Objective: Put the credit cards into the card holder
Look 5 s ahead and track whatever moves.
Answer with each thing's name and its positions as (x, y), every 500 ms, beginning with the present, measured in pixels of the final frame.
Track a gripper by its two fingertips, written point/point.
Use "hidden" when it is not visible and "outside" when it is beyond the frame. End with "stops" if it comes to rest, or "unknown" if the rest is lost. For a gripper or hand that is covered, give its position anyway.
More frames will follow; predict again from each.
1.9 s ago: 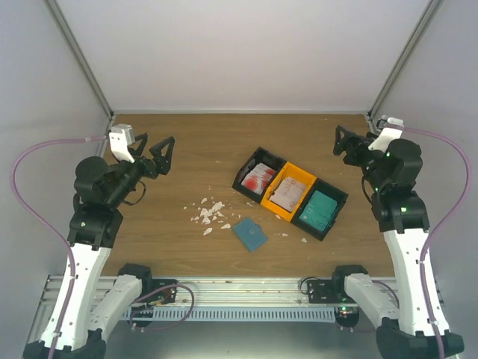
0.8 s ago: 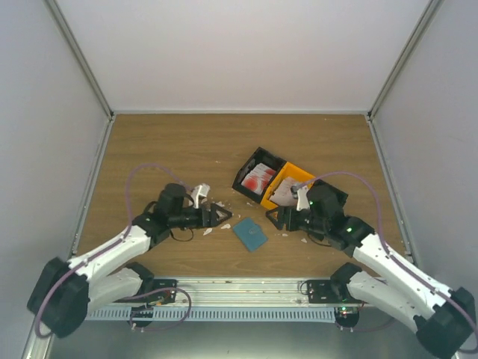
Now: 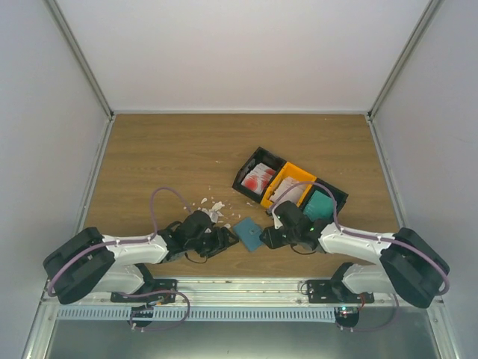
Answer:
blue card holder: (249, 234) (244, 232) (244, 229) (242, 229) (237, 229) (235, 226) stops
robot's left gripper: (226, 247)/(238, 240) (231, 242)/(241, 235) (237, 235)/(241, 233) (236, 235)/(237, 235) (231, 233)/(232, 233) (229, 231)/(230, 231) stops
robot's right gripper: (260, 238)/(267, 236) (254, 236)/(259, 234) (254, 234)/(258, 233) (249, 227)/(262, 223) (233, 219)/(250, 214) (235, 220)/(250, 216) (248, 218)/(260, 215) (236, 219)/(248, 215) (253, 223)/(262, 221) (248, 221)/(256, 220) (252, 223)/(253, 223)

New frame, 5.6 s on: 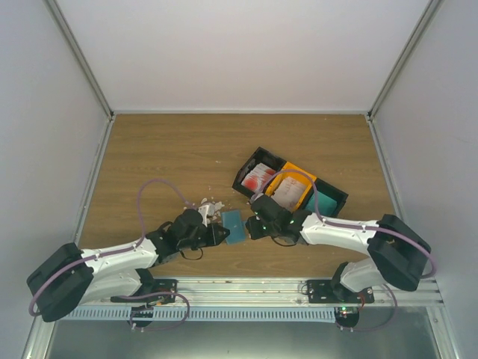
blue card holder: (234, 227) (233, 227) (231, 227) (224, 224) (222, 225) (223, 225) (223, 225) (223, 225) (223, 224) (223, 223) (223, 220)
robot's left gripper: (227, 231)/(228, 231) (226, 232)/(227, 231) (211, 232)/(228, 228) (209, 219)/(220, 216) (208, 223)/(217, 221) (222, 230)/(227, 229) (230, 229)/(235, 228) (234, 226)/(237, 226) (233, 226)/(236, 226) (231, 224)/(235, 223) (222, 218)/(224, 217)
robot's right gripper: (246, 225)/(252, 224) (244, 223)/(245, 223) (245, 222)/(246, 222) (235, 221)/(235, 221) (245, 222)/(245, 222) (245, 223)/(246, 222) (242, 210)/(254, 207) (242, 210)/(245, 208) (235, 228)/(240, 226) stops

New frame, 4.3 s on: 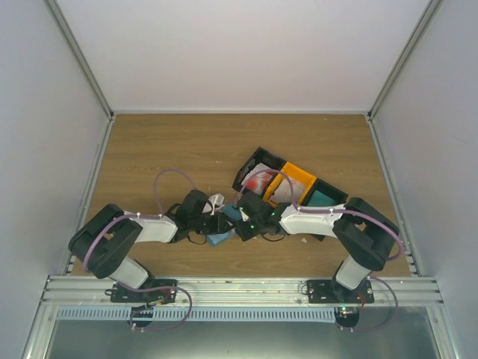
robot's left gripper: (231, 226)/(236, 225) (226, 217)/(229, 217) (224, 217)/(226, 216) (229, 215)/(232, 215) (230, 216)/(232, 216) (226, 213)/(231, 213) (215, 225)/(218, 225) (215, 221)/(220, 221) (224, 216)/(229, 216) (238, 203)/(246, 203) (252, 200)/(259, 199)
robot's right gripper: (237, 231)/(241, 229) (236, 228)/(239, 227) (237, 227)/(240, 226) (232, 214)/(237, 212) (233, 220)/(236, 219) (237, 219)/(242, 216) (236, 219)/(242, 217) (232, 210)/(239, 209) (250, 187)/(261, 185) (277, 190)/(289, 188) (274, 198)/(283, 195)

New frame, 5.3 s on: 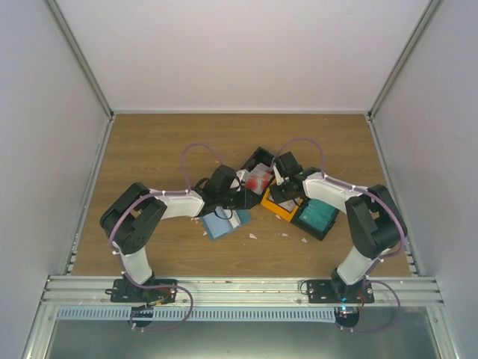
white credit card with black stripe: (285, 198) (283, 201) (285, 200) (286, 200) (287, 200) (287, 201) (288, 202) (288, 203) (288, 203) (288, 199) (269, 174)
robot's left gripper: (254, 202)/(260, 201) (256, 201)/(261, 200) (259, 197)/(264, 197) (260, 196)/(265, 196) (260, 196)/(265, 195) (260, 196)/(265, 196) (261, 197)/(265, 196) (262, 195)/(267, 195) (262, 195)/(267, 195) (263, 191)/(270, 191) (248, 170)/(262, 173)
robot's right gripper: (274, 196)/(281, 194) (271, 197)/(277, 195) (266, 206)/(271, 204) (275, 194)/(285, 191) (276, 198)/(288, 195) (277, 199)/(292, 195) (278, 202)/(286, 199) (274, 206)/(280, 204) (278, 207)/(282, 206) (286, 191)/(286, 190) (274, 172)/(274, 172)

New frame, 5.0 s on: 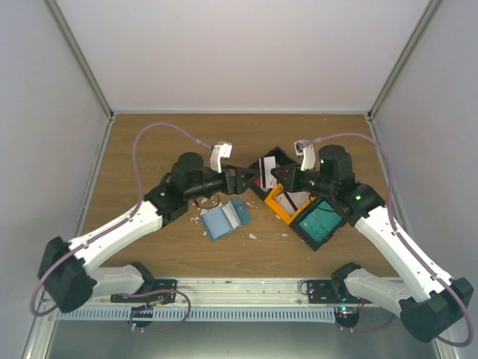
white credit card with black stripe: (267, 172) (257, 182) (255, 193) (255, 199) (249, 201) (234, 209) (230, 215) (229, 215) (225, 219) stops
robot's left gripper: (245, 170)/(260, 173) (245, 190)/(248, 191) (247, 197)/(249, 198) (250, 198)/(250, 199) (230, 200)/(241, 199) (207, 221)/(214, 220) (207, 226)/(214, 224) (210, 225)/(213, 225) (211, 225)/(214, 224) (211, 226)/(214, 225) (206, 226)/(213, 225)
robot's right gripper: (272, 171)/(272, 171) (260, 183)/(260, 183) (260, 192)/(260, 192) (258, 197)/(259, 196) (254, 197)/(254, 197) (234, 206)/(234, 206) (231, 213)/(231, 213) (229, 213)/(229, 213) (226, 217)/(226, 217) (223, 220)/(223, 220) (224, 216)/(231, 216)

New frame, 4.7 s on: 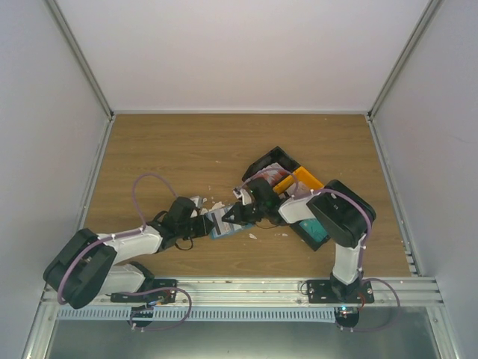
robot's right gripper: (223, 220)/(223, 220) (223, 215)/(231, 214) (229, 218)/(234, 217) (227, 220)/(232, 219) (225, 220)/(229, 218) (226, 218)/(226, 218) (225, 220)/(231, 218) (225, 224)/(229, 222) stops

